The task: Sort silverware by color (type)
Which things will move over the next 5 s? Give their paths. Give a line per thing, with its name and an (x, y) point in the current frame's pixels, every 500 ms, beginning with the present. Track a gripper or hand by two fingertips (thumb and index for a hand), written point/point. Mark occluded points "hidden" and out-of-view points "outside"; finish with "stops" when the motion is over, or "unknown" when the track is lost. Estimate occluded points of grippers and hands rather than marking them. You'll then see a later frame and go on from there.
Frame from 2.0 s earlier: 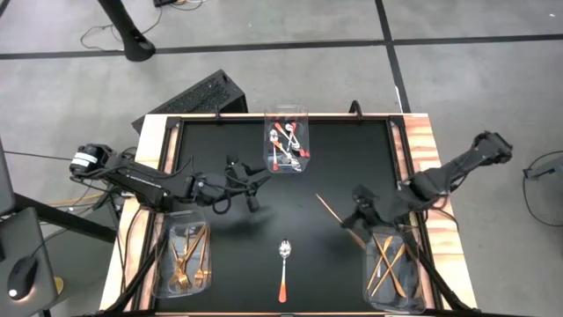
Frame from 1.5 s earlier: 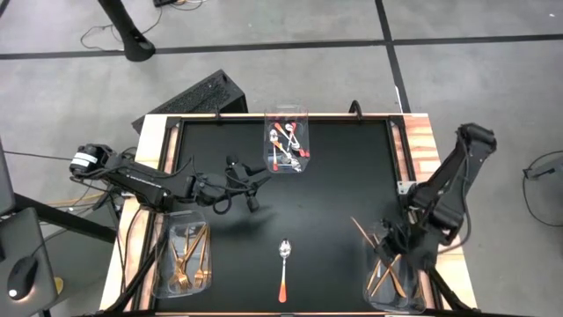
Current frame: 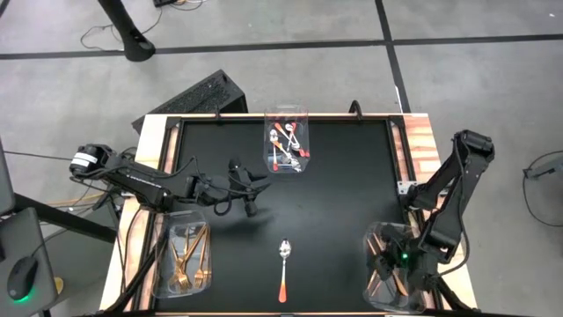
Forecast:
silver spoon with orange handle: (284, 270) (284, 270) (284, 270) (284, 270) (284, 263) (283, 203) (286, 153) (286, 144) stops
left gripper: (268, 176)/(272, 183) (260, 183)/(262, 191) (248, 184)/(251, 192) (242, 183)/(246, 191) (242, 182)/(246, 190) (242, 181)/(247, 188) (243, 181)/(248, 188) (244, 180)/(249, 187) (245, 179)/(250, 185) (256, 186)/(257, 193) (221, 169)/(223, 173)
right gripper: (370, 259)/(374, 269) (325, 227)/(324, 237) (294, 225)/(293, 236) (283, 238)/(285, 245) (283, 235)/(285, 239) (286, 182)/(288, 189) (293, 138)/(291, 158) (295, 134)/(292, 155) (296, 139)/(293, 160) (298, 155)/(297, 173) (322, 163)/(322, 179)

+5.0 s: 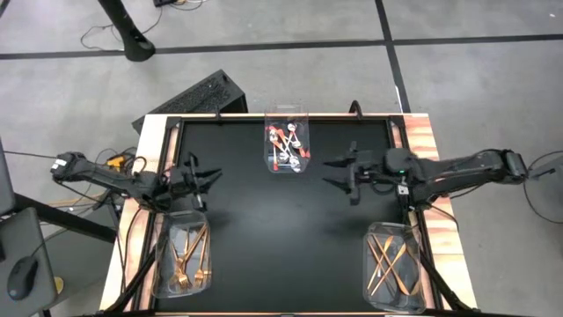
left gripper: (221, 169)/(223, 173) (211, 164)/(213, 169) (205, 160)/(206, 165) (205, 160)/(207, 165) (207, 162)/(209, 167) (213, 170)/(215, 174) (216, 173)/(217, 176) (217, 174)/(218, 177) (218, 176)/(218, 180) (218, 179)/(219, 183) (219, 183)/(219, 187)
right gripper: (322, 163)/(322, 179) (335, 170)/(336, 185) (350, 172)/(351, 187) (360, 170)/(360, 185) (355, 173)/(355, 186) stops

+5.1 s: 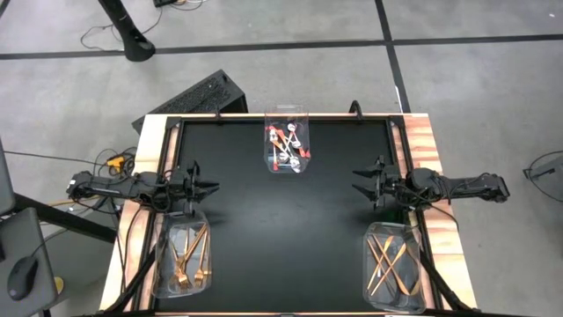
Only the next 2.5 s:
human hand: outside outside (0, 292)/(4, 273) (1, 284)/(17, 261) stops

